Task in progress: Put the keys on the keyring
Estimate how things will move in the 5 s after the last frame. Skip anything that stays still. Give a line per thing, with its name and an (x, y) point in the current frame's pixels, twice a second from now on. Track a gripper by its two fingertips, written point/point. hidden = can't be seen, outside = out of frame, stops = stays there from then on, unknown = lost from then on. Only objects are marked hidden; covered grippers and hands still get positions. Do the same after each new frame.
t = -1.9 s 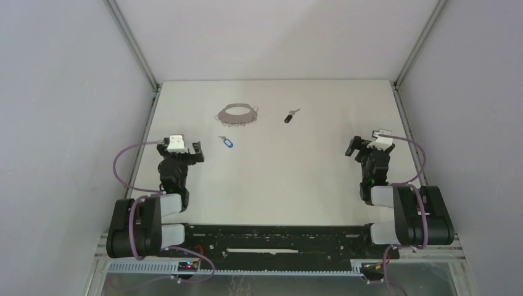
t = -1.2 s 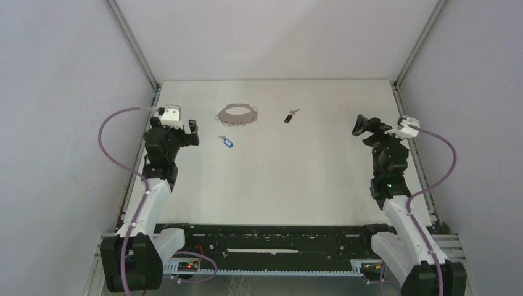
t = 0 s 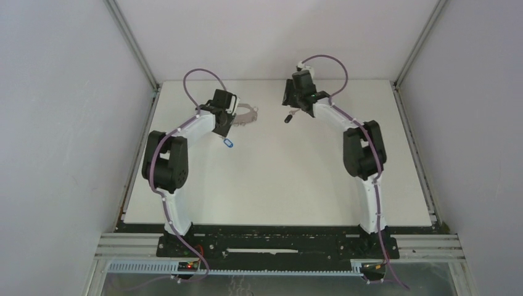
robot's left gripper: (215, 130)/(222, 133) (216, 133)/(221, 136) (220, 135)/(224, 137) (220, 114)/(229, 119) (223, 93)/(235, 99) (227, 98)/(236, 107) (237, 103)/(244, 112) (250, 111)/(255, 122) (255, 119)/(259, 127) (253, 118)/(256, 126) (254, 124)/(255, 127)
robot's right gripper: (286, 100)/(298, 102) (280, 107)/(293, 108) (278, 113)/(290, 116) (290, 124)/(294, 126) (295, 140)/(296, 141) (290, 123)/(291, 124) (307, 120)/(307, 121) (311, 123)/(312, 124) stops

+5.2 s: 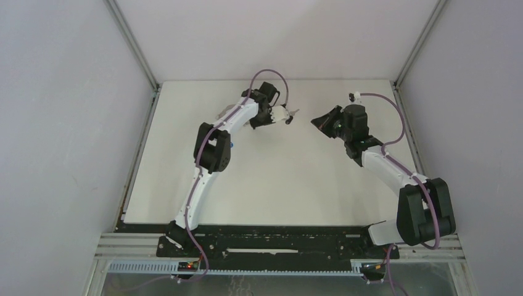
grey metal keyring plate: (237, 114) (238, 115) (239, 115) (239, 115) (238, 114) (238, 114) (238, 114) (238, 117) (240, 124) (243, 135) (249, 162)
key with blue tag: (226, 141) (226, 141) (226, 141) (226, 141) (226, 141) (226, 141) (226, 141) (226, 141) (226, 142) (225, 145) (221, 160)
robot's left gripper: (255, 126)/(255, 126) (249, 108)/(257, 120) (248, 102)/(265, 111) (247, 115)/(259, 115) (245, 115)/(258, 115) (236, 112)/(247, 111) (241, 118)/(250, 118) (243, 124)/(247, 124) (245, 126)/(245, 126) (249, 143)/(249, 143) (257, 172)/(257, 172)

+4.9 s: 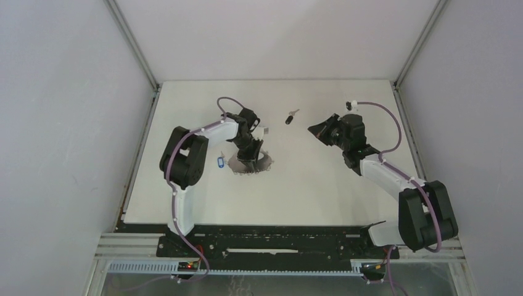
key with black tag: (291, 116) (291, 116) (291, 116) (291, 116) (292, 117) (298, 131) (309, 162) (309, 172) stops
robot's left gripper: (256, 171)/(256, 171) (238, 155)/(255, 162) (216, 149)/(235, 154) (211, 153)/(229, 158) (209, 154)/(227, 159) (207, 155)/(224, 161) (202, 155)/(221, 162) (196, 154)/(216, 162) (192, 151)/(213, 160) (188, 150)/(210, 158) (187, 150)/(209, 159)
robot's right gripper: (310, 128)/(310, 128) (287, 113)/(295, 118) (282, 110)/(292, 114) (291, 114)/(301, 118) (297, 116)/(297, 116) (303, 130)/(303, 130) (312, 161)/(312, 161) (309, 167)/(317, 170) (269, 161)/(287, 160) (267, 158)/(276, 157) (268, 157)/(272, 157)

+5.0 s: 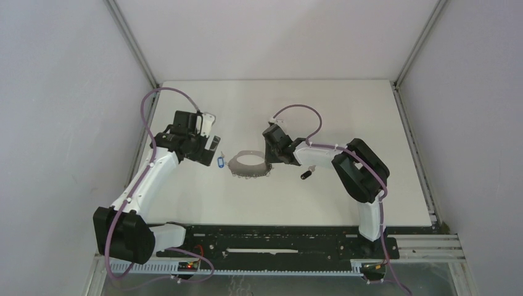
grey metal keyring plate: (249, 164) (248, 164) (245, 160) (240, 169) (240, 188) (241, 201) (235, 201) (232, 198) (232, 199) (231, 203) (232, 205)
robot's left gripper: (187, 150)/(209, 159) (188, 150)/(209, 159) (205, 129)/(222, 147) (223, 143)/(233, 169) (232, 161)/(238, 186) (232, 174)/(236, 198) (233, 178)/(237, 197) (233, 186)/(235, 193) (233, 188)/(234, 192) (235, 187)/(236, 196) (235, 196)/(235, 196)
robot's right gripper: (267, 157)/(272, 157) (269, 155)/(269, 155) (254, 132)/(254, 132) (241, 150)/(241, 150) (235, 171)/(235, 171) (226, 182)/(226, 182) (223, 183)/(223, 183) (227, 176)/(227, 176) (228, 180)/(228, 180) (225, 185)/(225, 185) (224, 188)/(224, 187)

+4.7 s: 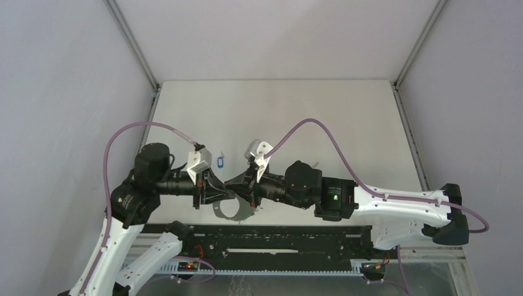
grey metal keyring plate: (234, 205) (231, 204) (231, 196) (231, 194) (230, 193) (230, 193) (229, 194) (222, 202) (233, 203) (241, 206) (234, 205)
robot's left gripper: (236, 195)/(236, 195) (233, 195)/(233, 195) (231, 190)/(231, 190) (230, 183)/(230, 183) (230, 185)/(230, 185) (229, 185)/(229, 185) (229, 186)/(229, 186) (229, 188)/(230, 198) (227, 191)/(227, 210) (227, 195)/(227, 206) (230, 198)/(229, 205)
robot's right gripper: (224, 185)/(224, 185) (225, 202)/(228, 186) (234, 205)/(237, 184) (221, 202)/(224, 188) (220, 192)/(223, 180) (220, 189)/(223, 182) (222, 184)/(222, 184) (224, 183)/(224, 183) (239, 189)/(239, 189) (236, 200)/(236, 200) (232, 200)/(232, 200)

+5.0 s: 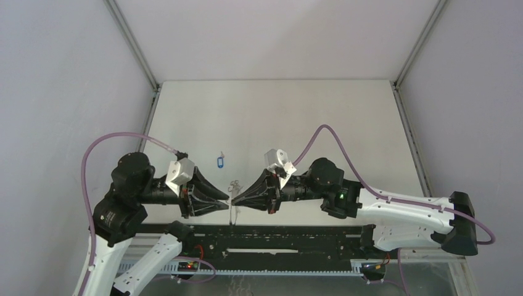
grey metal keyring plate: (234, 205) (231, 203) (231, 204) (231, 210) (232, 206) (239, 217) (237, 218) (242, 220) (238, 226) (232, 218) (235, 212)
robot's right gripper: (232, 200)/(232, 200) (230, 200)/(230, 200) (236, 199)/(236, 189) (236, 201)/(235, 192) (234, 206)/(233, 199) (231, 201)/(231, 201) (229, 201)/(229, 201) (235, 201)/(235, 201) (230, 204)/(230, 204) stops

